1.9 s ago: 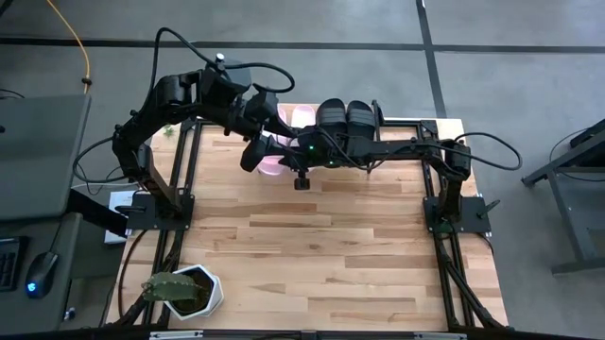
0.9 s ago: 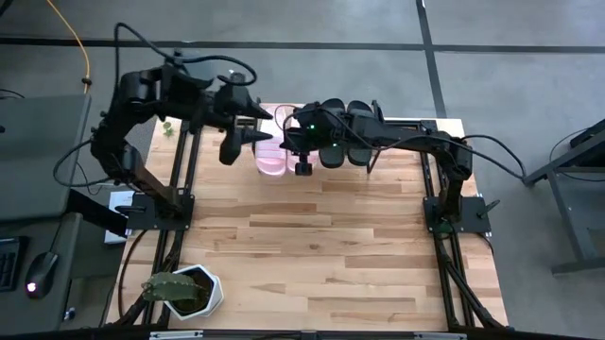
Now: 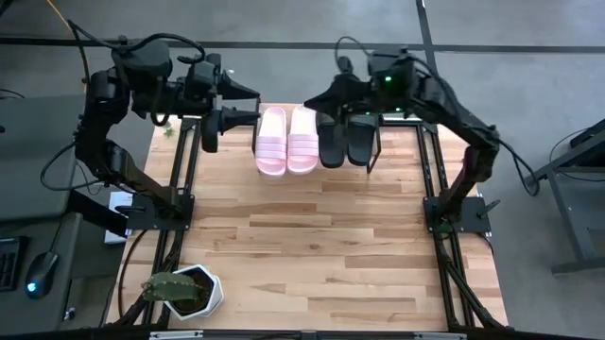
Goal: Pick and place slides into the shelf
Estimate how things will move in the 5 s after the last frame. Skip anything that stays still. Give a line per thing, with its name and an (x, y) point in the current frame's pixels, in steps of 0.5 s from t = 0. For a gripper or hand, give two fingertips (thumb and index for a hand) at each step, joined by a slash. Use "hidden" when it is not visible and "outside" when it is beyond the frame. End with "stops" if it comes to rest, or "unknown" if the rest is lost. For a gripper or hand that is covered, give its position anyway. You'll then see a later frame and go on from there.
robot's left gripper: (260, 97)/(261, 115) (241, 93)/(241, 112) (209, 81)/(213, 101) (205, 87)/(209, 106) (178, 90)/(181, 109) (170, 96)/(173, 115) (186, 107)/(188, 125) (192, 124)/(194, 140) (196, 135)/(198, 150) (212, 145)/(213, 159) (212, 152)/(211, 165)
robot's right gripper: (305, 106)/(305, 106) (333, 104)/(333, 104) (385, 105)/(385, 105) (431, 104)/(431, 104) (455, 111)/(455, 111) (455, 118)/(455, 118) (439, 130)/(439, 130) (431, 142)/(431, 142) (421, 152)/(421, 152) (411, 159)/(411, 159) (414, 163)/(414, 163)

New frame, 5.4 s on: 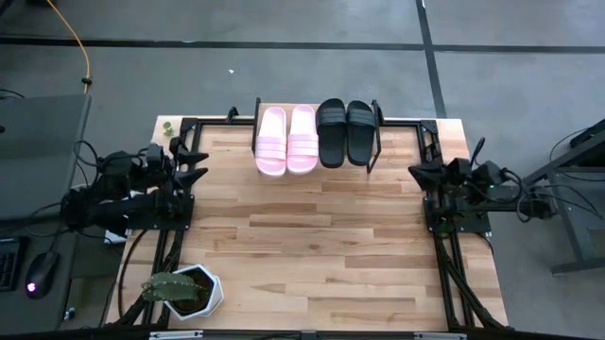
robot's left gripper: (209, 156)/(209, 169) (221, 162)/(221, 174) (231, 167)/(231, 178) (235, 170)/(235, 181) (238, 175)/(239, 186) (239, 176)/(239, 188) (240, 177)/(241, 189) (241, 178)/(242, 191) (242, 186)/(242, 188) stops
robot's right gripper: (408, 167)/(408, 167) (401, 174)/(401, 174) (398, 176)/(398, 176) (397, 176)/(397, 176) (387, 182)/(387, 182) (379, 189)/(379, 189) (376, 194)/(376, 194) stops

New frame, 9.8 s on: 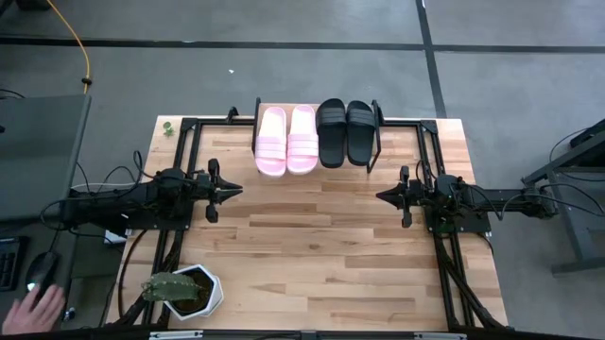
human hand: (16, 301)/(37, 285) (0, 315)/(13, 298) outside outside outside outside outside outside outside outside outside

